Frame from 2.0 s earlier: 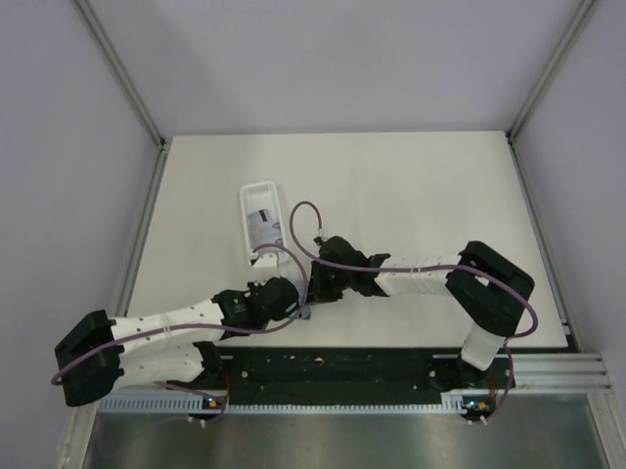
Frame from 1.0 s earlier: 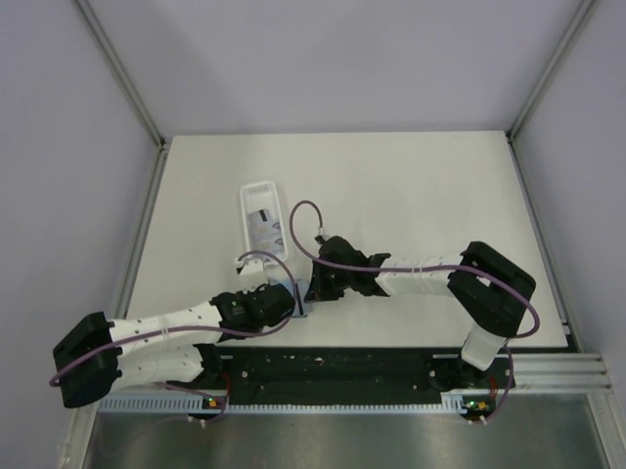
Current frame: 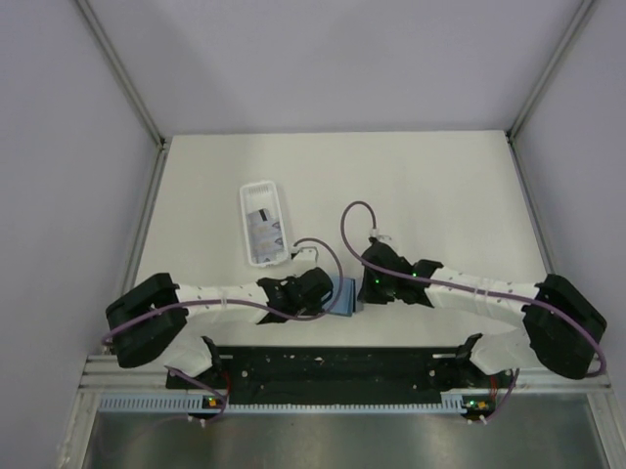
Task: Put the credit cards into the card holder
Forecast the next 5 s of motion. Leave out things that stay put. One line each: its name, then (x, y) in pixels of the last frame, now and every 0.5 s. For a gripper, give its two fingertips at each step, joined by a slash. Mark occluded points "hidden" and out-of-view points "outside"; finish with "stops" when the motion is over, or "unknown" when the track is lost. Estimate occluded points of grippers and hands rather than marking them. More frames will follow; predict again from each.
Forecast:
grey card with black stripe: (357, 295) (352, 288) (347, 282) (345, 282) (345, 292) (343, 296) (341, 297) (339, 299) (337, 298) (335, 298) (346, 290)
robot's left gripper: (317, 303)/(317, 303) (330, 309)/(330, 309) (330, 309)/(330, 309) (326, 309)/(326, 309) (311, 300)/(311, 300) (296, 303)/(296, 303) stops
robot's right gripper: (360, 297)/(360, 297) (362, 290)/(362, 290) (365, 276)/(365, 276) (344, 291)/(344, 291) (346, 294)/(346, 294) (348, 295)/(348, 295) (333, 295)/(333, 295) (338, 301)/(338, 301) (334, 302)/(334, 302) (334, 300)/(334, 300) (343, 292)/(343, 292)

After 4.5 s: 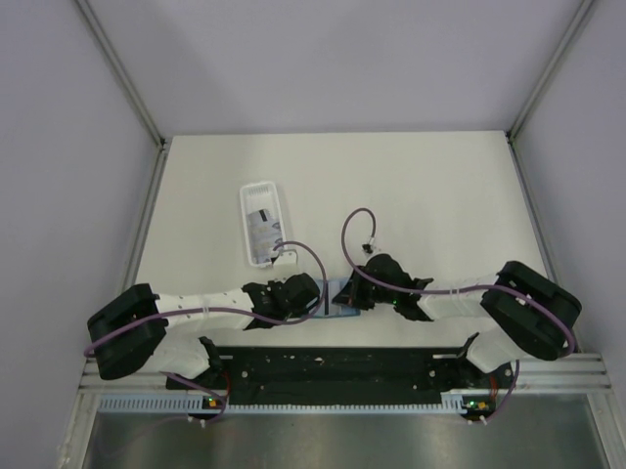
grey card with black stripe: (335, 298) (346, 290) (357, 282) (344, 290) (339, 295) (335, 296) (332, 295) (334, 295) (341, 292) (356, 274) (370, 256)
robot's right gripper: (334, 299)/(334, 299) (344, 292)/(344, 292) (357, 284)/(357, 284) (338, 289)/(338, 289) (337, 296)/(337, 296) (333, 297)/(333, 297) (329, 297)/(329, 297) (331, 297)/(331, 297) (337, 296)/(337, 296) (354, 272)/(354, 272) (372, 259)/(372, 259)

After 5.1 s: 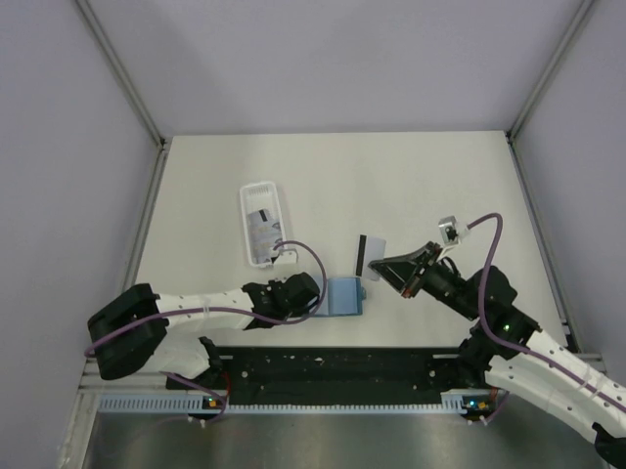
grey card with black stripe: (370, 257) (371, 257) (372, 258) (370, 253) (367, 251) (354, 268) (340, 286) (335, 290) (330, 294) (337, 291) (345, 288)
robot's left gripper: (299, 302)/(299, 302) (298, 303)/(298, 303) (298, 303)/(298, 303) (297, 303)/(297, 303) (295, 303)/(295, 303) (298, 298)/(298, 298) (296, 292)/(296, 292) (301, 267)/(302, 267) (337, 267)/(337, 267) (337, 279)/(337, 279) (329, 290)/(329, 290)
robot's right gripper: (370, 261)/(370, 261) (370, 261)/(370, 261) (371, 261)/(371, 261) (373, 261)/(373, 261) (366, 256)/(366, 256) (347, 279)/(347, 279) (339, 288)/(339, 288) (330, 293)/(330, 293) (327, 294)/(327, 294) (333, 292)/(333, 292) (346, 288)/(346, 288)

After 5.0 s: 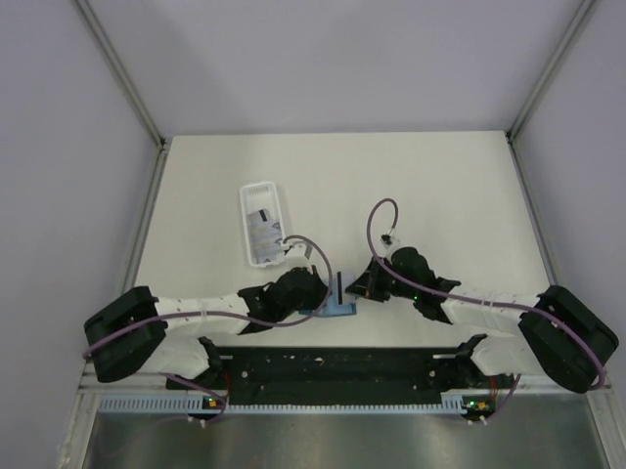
grey card with black stripe: (346, 288) (345, 290) (344, 291) (342, 289) (339, 287) (338, 284) (338, 282) (337, 279) (334, 275) stops
robot's left gripper: (329, 290)/(329, 290) (329, 286)/(333, 286) (327, 289)/(332, 289) (329, 287)/(334, 286) (328, 285)/(333, 285) (328, 282)/(334, 281) (330, 283)/(336, 283) (333, 280)/(334, 280) (332, 275)/(332, 275) stops

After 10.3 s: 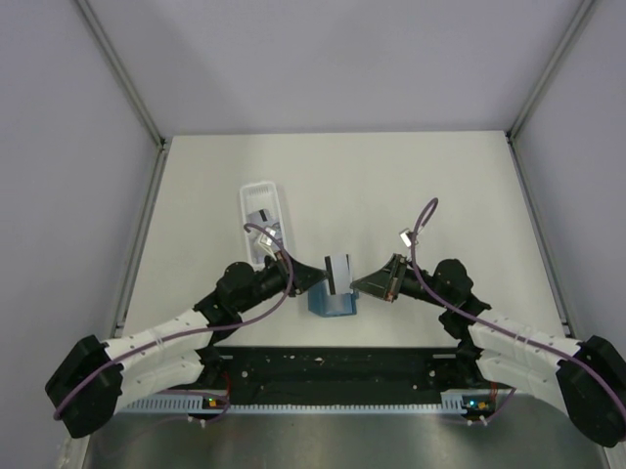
grey card with black stripe: (336, 275) (336, 274) (333, 271) (336, 278) (346, 283) (351, 283) (361, 278) (363, 276) (350, 282) (359, 292) (365, 302)
grey card with black stripe: (341, 273) (341, 274) (358, 271) hidden (423, 292) stops
robot's left gripper: (326, 272)/(327, 272) (324, 269)/(324, 269) (321, 267)/(321, 267) (324, 273)/(324, 273) (336, 278)/(336, 278) (340, 277)/(340, 277) (340, 275)/(341, 276) (311, 259)/(324, 260) (287, 262)/(306, 263) (301, 274)/(314, 276) (334, 283)/(334, 283)
robot's right gripper: (351, 283)/(351, 283) (352, 283)/(352, 283) (365, 280)/(365, 280) (385, 283)/(400, 288) (356, 275)/(365, 273) (352, 278)/(355, 276) (353, 280)/(353, 280) (372, 281)/(372, 281) (346, 276)/(346, 276) (361, 293)/(361, 293) (366, 299)/(367, 299)

